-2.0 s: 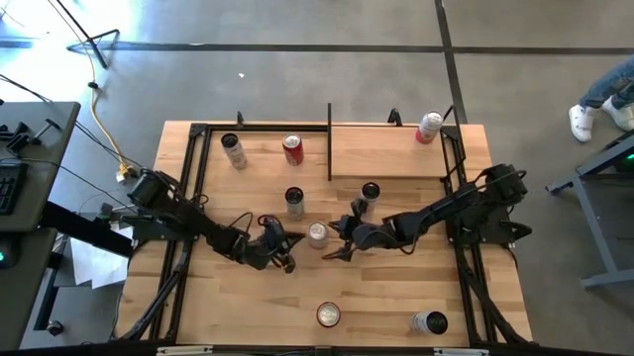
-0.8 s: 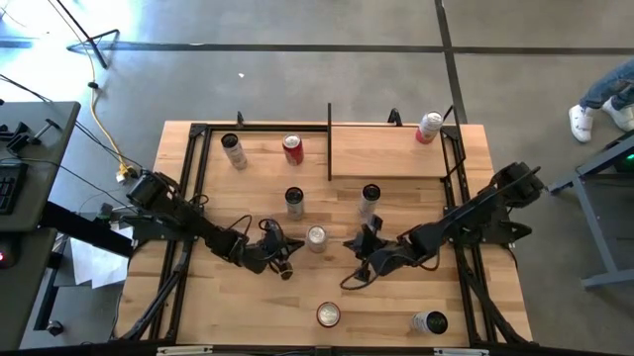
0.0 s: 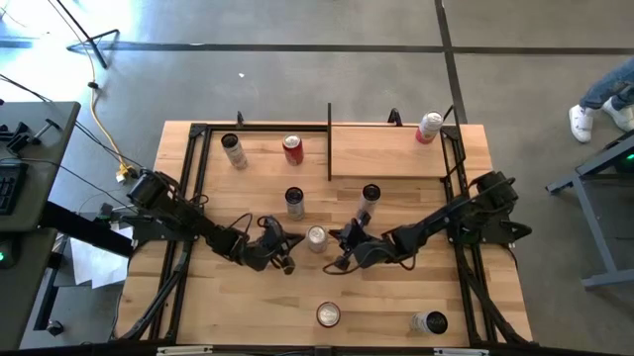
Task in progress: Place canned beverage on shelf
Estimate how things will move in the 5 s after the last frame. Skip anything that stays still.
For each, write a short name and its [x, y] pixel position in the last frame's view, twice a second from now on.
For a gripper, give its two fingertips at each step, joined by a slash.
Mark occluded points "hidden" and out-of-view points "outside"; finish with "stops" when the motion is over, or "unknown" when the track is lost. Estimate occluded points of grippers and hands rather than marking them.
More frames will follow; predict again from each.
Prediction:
pink and white beverage can: [317, 238] [315, 242] [315, 242] [315, 242] [314, 243] [314, 243] [318, 245] [338, 235] [385, 185] [412, 172] [430, 162]
robot's right gripper: [328, 232]/[328, 232] [331, 248]/[331, 245] [322, 251]/[328, 232] [314, 249]/[317, 230] [311, 251]/[314, 231] [312, 250]/[314, 234] [316, 254]/[317, 237] [340, 249]/[341, 230] [395, 177]/[406, 164] [426, 157]/[440, 152] [430, 156]/[444, 154]

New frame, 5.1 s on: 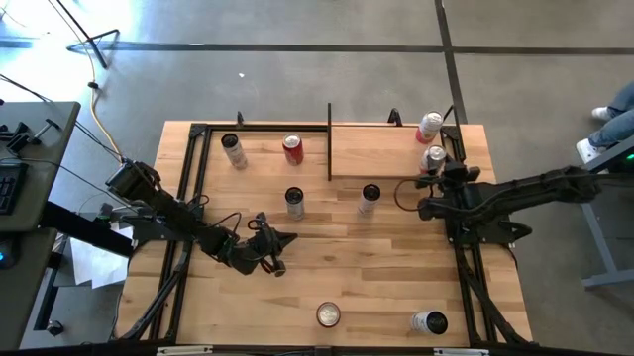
pink and white beverage can: [431, 161] [425, 160] [426, 148] [425, 152] [421, 153] [418, 155] [416, 154] [414, 154] [413, 155] [412, 155] [405, 155]
robot's right gripper: [429, 155]/[444, 154] [422, 153]/[436, 150] [425, 147]/[432, 146] [416, 152]/[420, 151] [409, 144]/[420, 144] [406, 142]/[424, 144] [412, 146]/[430, 149] [407, 146]/[425, 151] [402, 157]/[420, 157] [403, 159]/[421, 156] [401, 159]/[415, 156]

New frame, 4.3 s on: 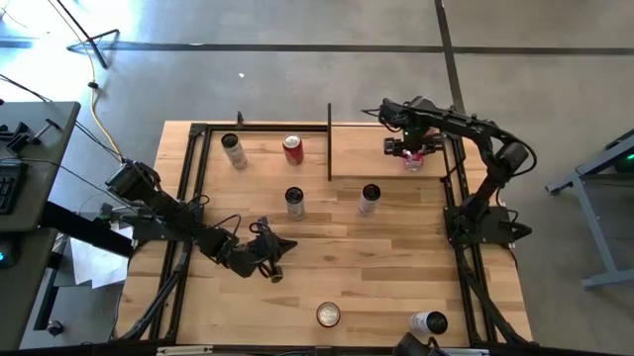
pink and white beverage can: [414, 155] [408, 155] [401, 155] [396, 155] [395, 159] [396, 160] [399, 160] [404, 159] [408, 158] stops
robot's right gripper: [403, 157]/[421, 156] [404, 160]/[419, 156] [399, 156]/[413, 151] [390, 164]/[403, 161] [386, 165]/[399, 163] [396, 150]/[410, 148] [391, 143]/[402, 138] [397, 151]/[408, 146] [393, 152]/[410, 142] stops

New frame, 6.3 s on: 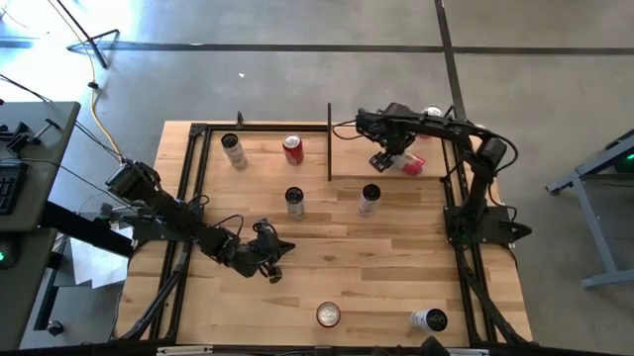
pink and white beverage can: [407, 162] [407, 148] [411, 149] [428, 151] [431, 149] stops
robot's right gripper: [389, 162]/[401, 150] [388, 137]/[405, 131] [406, 144]/[423, 145] [422, 143]/[438, 148] [427, 140]/[443, 146] [417, 140]/[438, 144] [415, 137]/[438, 141] [420, 140]/[443, 143] [421, 138]/[444, 140] [422, 125]/[447, 125] [415, 145]/[421, 144]

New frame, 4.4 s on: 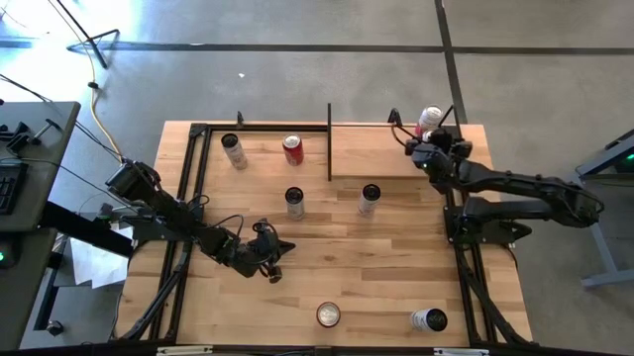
robot's right gripper: [422, 128]/[447, 129] [413, 138]/[425, 136] [422, 155]/[423, 155] [428, 150]/[428, 150] [431, 147]/[431, 147] [422, 145]/[422, 145] [415, 130]/[415, 130] [416, 132]/[416, 132] [424, 130]/[424, 130] [427, 122]/[427, 122] [413, 139]/[413, 139]

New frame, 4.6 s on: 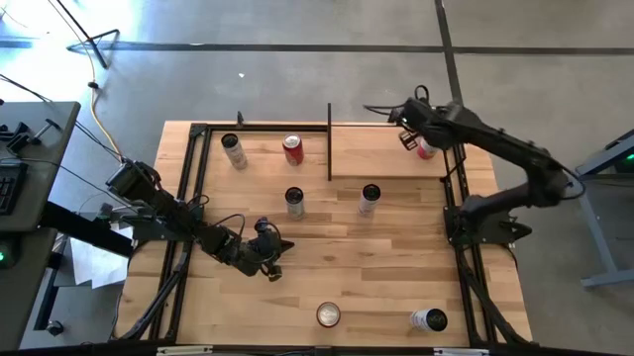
robot's left gripper: [294, 244]/[294, 245] [295, 243]/[295, 243] [298, 255]/[298, 255] [296, 263]/[296, 263] [292, 274]/[292, 274] [286, 281]/[286, 281] stops
robot's right gripper: [427, 121]/[427, 121] [408, 147]/[408, 147] [387, 187]/[387, 187] [363, 226]/[363, 226] [339, 260]/[339, 260] [328, 286]/[328, 286] [335, 302]/[334, 293] [335, 326]/[332, 301] stops

